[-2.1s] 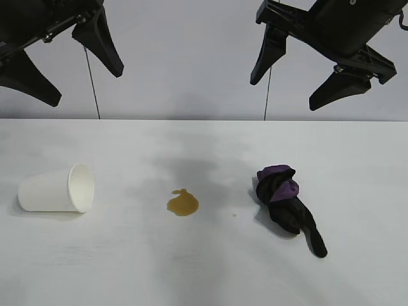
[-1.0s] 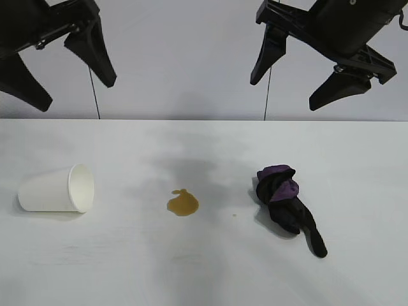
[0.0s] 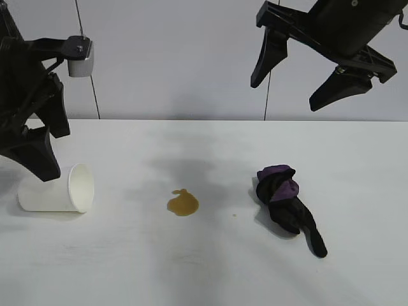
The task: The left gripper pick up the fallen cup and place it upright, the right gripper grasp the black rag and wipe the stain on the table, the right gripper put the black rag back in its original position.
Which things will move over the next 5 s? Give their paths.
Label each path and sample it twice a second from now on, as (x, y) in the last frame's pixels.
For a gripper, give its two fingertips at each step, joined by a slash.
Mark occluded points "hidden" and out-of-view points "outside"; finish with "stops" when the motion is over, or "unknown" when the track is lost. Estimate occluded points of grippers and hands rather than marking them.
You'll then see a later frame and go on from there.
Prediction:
white paper cup: (57, 189) (57, 189) (57, 189) (62, 180) (80, 138) (71, 96) (68, 136) (77, 186) (76, 190) (72, 192) (72, 192)
robot's left gripper: (69, 156)/(60, 184) (72, 182)/(62, 211) (70, 202)/(60, 233) (73, 210)/(68, 230) (99, 157)/(97, 173) (96, 99)/(97, 110) (97, 159)/(101, 174) (101, 192)/(103, 207) (102, 191)/(106, 213) (86, 123)/(98, 129) (57, 94)/(92, 85)

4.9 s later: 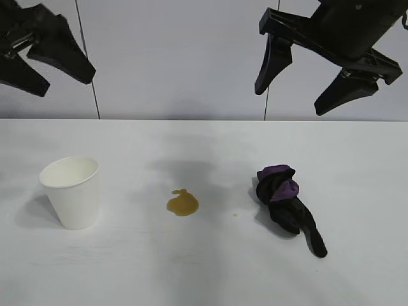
black and purple rag: (287, 204) (287, 204) (287, 204) (287, 204) (287, 204) (290, 205) (292, 205) (233, 181) (182, 205) (176, 196) (215, 180)
robot's left gripper: (64, 97)/(94, 88) (27, 94)/(70, 90) (52, 104)/(94, 91) (67, 113)/(108, 96) (75, 124)/(115, 106) (74, 126)/(115, 107) (74, 126)/(115, 107) (74, 127)/(115, 108) stops
robot's right gripper: (270, 102)/(307, 114) (282, 140)/(319, 146) (280, 174)/(317, 179) (280, 179)/(316, 183) (277, 177)/(313, 182) (278, 187)/(308, 192) (286, 212)/(295, 213) (238, 179)/(241, 180) (176, 196)/(180, 196) (172, 204)/(176, 204) (213, 189)/(216, 189)

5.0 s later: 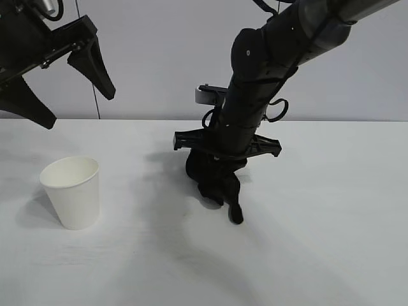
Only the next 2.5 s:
black and purple rag: (215, 180) (234, 213) (217, 234) (189, 202) (244, 196) (258, 203)
robot's right gripper: (213, 189)/(216, 189) (261, 229)/(265, 229) (197, 240)/(201, 240) (182, 203)/(185, 203) (245, 204)/(249, 204) (256, 134)/(296, 142)

